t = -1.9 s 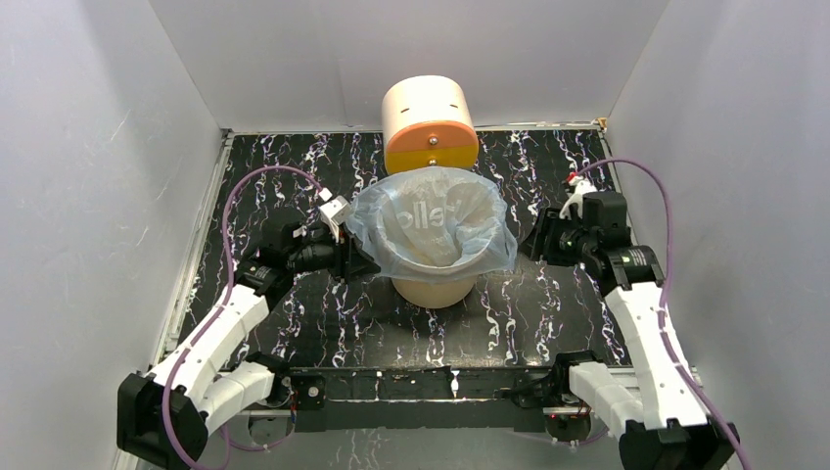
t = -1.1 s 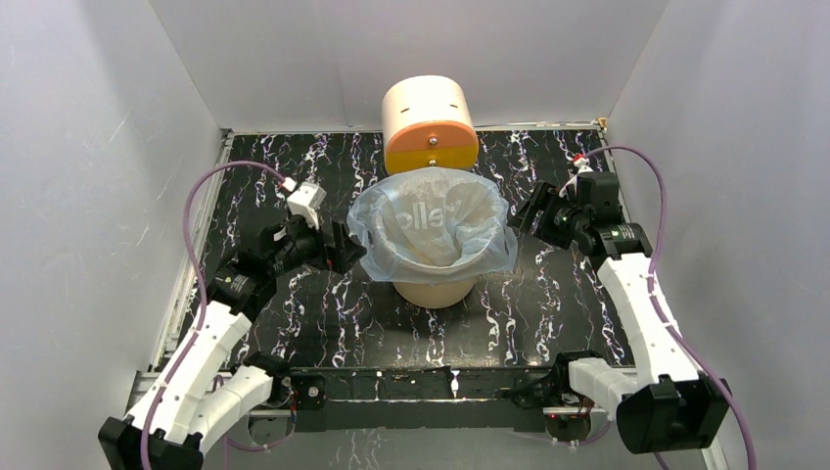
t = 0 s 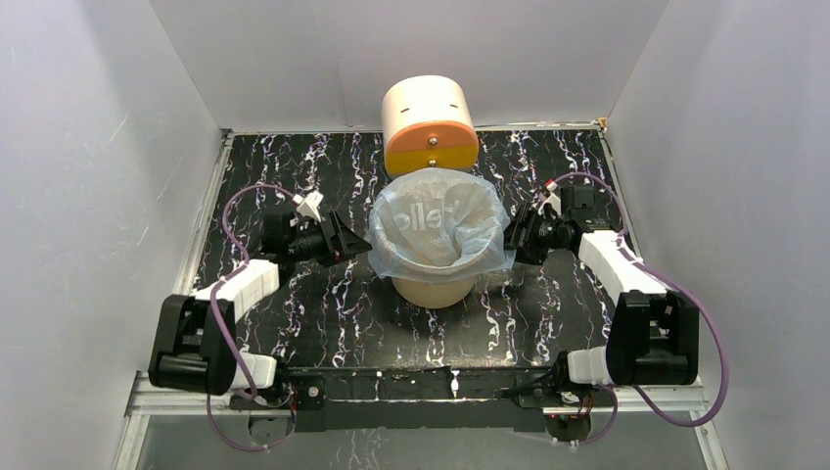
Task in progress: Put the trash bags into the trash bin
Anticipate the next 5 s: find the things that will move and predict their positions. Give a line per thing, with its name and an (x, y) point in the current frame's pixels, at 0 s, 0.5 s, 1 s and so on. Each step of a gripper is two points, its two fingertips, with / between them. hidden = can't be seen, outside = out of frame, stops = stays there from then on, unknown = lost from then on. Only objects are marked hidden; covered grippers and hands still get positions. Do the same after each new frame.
translucent blue trash bag: (440, 226) (436, 227) (432, 227) (432, 228) (432, 229) (432, 229) (428, 241) (428, 255) (428, 266) stops
beige round trash bin: (436, 241) (435, 241) (433, 241) (433, 241) (433, 241) (433, 241) (428, 252) (425, 264) (424, 275) stops
robot's left gripper: (356, 254)/(371, 246) (364, 271)/(377, 265) (348, 254)/(368, 247) (367, 254)/(381, 247) (368, 269)/(376, 267) (364, 273)/(377, 269) (371, 251)/(383, 246) (363, 272)/(376, 268) stops
robot's right gripper: (491, 246)/(506, 256) (487, 275)/(500, 287) (496, 252)/(514, 263) (486, 253)/(500, 264) (481, 275)/(488, 282) (489, 265)/(502, 273) (475, 244)/(487, 251) (487, 254)/(510, 264) (525, 248)/(554, 259) (491, 305)/(502, 301) (479, 296)/(488, 290)

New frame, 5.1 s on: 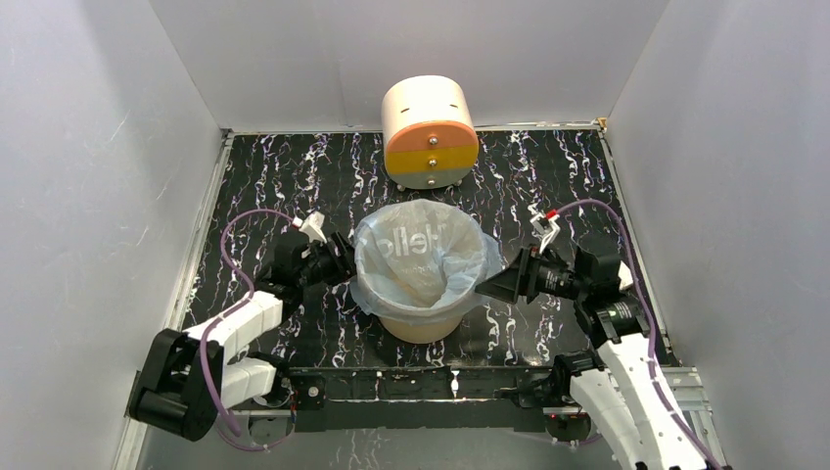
translucent blue trash bag: (423, 261) (422, 245) (425, 244) (425, 244) (426, 240) (425, 235) (424, 234) (424, 232) stops
beige round trash bin: (420, 270) (422, 256) (425, 253) (425, 253) (426, 248) (427, 243) (427, 242) (427, 240) stops
robot's left gripper: (362, 268)/(374, 261) (364, 251)/(376, 243) (364, 258)/(376, 251) (364, 260)/(377, 253) (364, 261)/(377, 254) (365, 264)/(377, 257) stops
robot's right gripper: (475, 285)/(484, 282) (478, 254)/(496, 257) (487, 281)/(509, 285) (464, 294)/(478, 295) (447, 293)/(463, 296) (445, 283)/(457, 290) (450, 294)/(464, 302) (428, 311)/(444, 308) (414, 287)/(439, 286) (429, 283)/(453, 293) (447, 288)/(473, 297)

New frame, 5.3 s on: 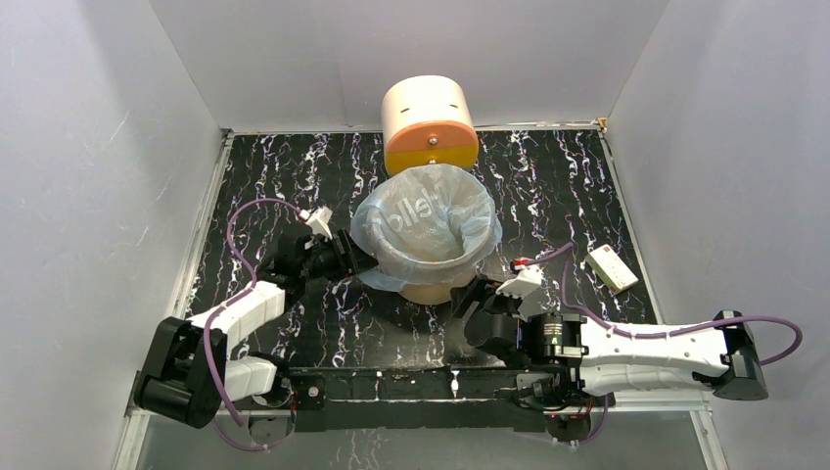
robot's right gripper: (455, 288)/(482, 294) (458, 288)/(487, 294) (456, 284)/(486, 279) (437, 183)/(466, 178) (418, 216)/(434, 210) (412, 238)/(430, 229) (411, 250)/(432, 240) (411, 250)/(429, 239) (412, 264)/(426, 254) (413, 275)/(426, 259) (415, 274)/(429, 258)

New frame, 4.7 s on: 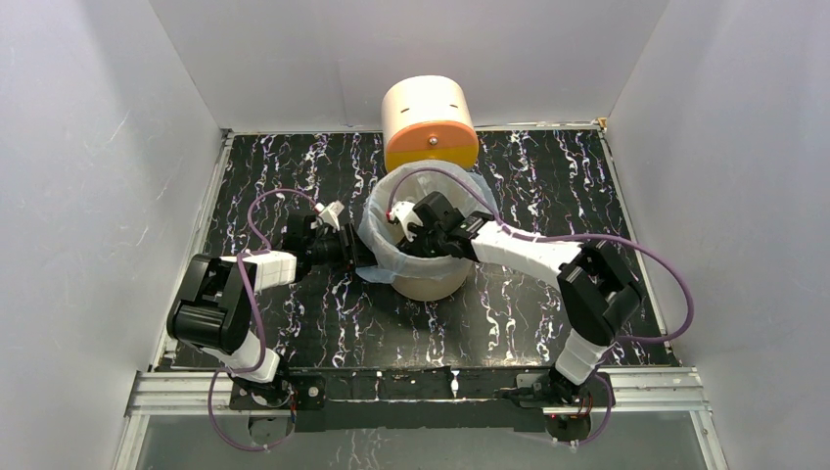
robot's right gripper: (411, 276)/(424, 260) (410, 264)/(425, 249) (410, 279)/(424, 262) (415, 288)/(430, 272) (415, 295)/(433, 285) (414, 295)/(435, 287) (406, 287)/(430, 279) (410, 296)/(432, 288) (406, 283)/(431, 275) (401, 273)/(427, 266) (391, 253)/(420, 246)

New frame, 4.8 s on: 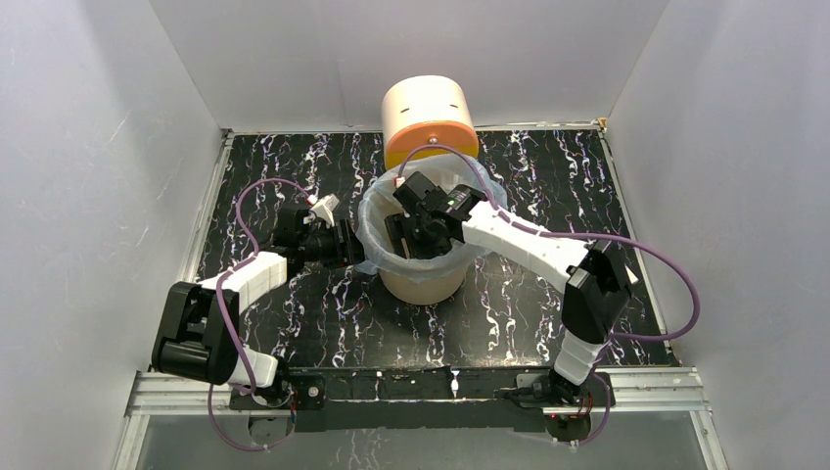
translucent blue trash bag: (428, 217) (427, 218) (426, 220) (425, 221) (423, 223) (417, 226) stops
robot's left gripper: (360, 260)/(373, 257) (357, 261)/(374, 257) (323, 249)/(353, 242) (310, 184)/(343, 182) (422, 213)/(449, 230) (424, 229)/(450, 247) (416, 255)/(438, 272) (409, 277)/(429, 293) (408, 277)/(427, 294) (408, 267)/(429, 286) (416, 216)/(444, 240)
robot's right gripper: (398, 265)/(426, 258) (386, 243)/(415, 235) (428, 171)/(468, 159) (521, 204)/(548, 220) (489, 230)/(499, 244) (468, 258)/(478, 269) (464, 262)/(477, 273) (467, 246)/(485, 259) (466, 257)/(483, 271) stops

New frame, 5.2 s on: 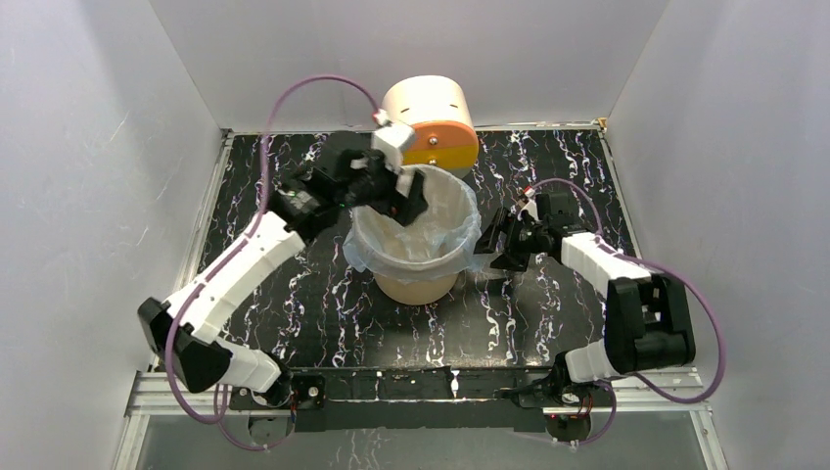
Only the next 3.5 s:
robot's left gripper: (394, 183)/(427, 205) (269, 205)/(297, 191) (339, 245)/(353, 232) (345, 254)/(360, 241) (351, 264)/(363, 256) (331, 248)/(357, 238) (293, 252)/(326, 236) (269, 224)/(307, 212)
robot's right gripper: (471, 250)/(491, 263) (482, 241)/(506, 254) (472, 242)/(492, 257) (470, 243)/(488, 258) (469, 258)/(487, 273) (492, 232)/(517, 245) (502, 231)/(530, 241) (506, 221)/(536, 229)

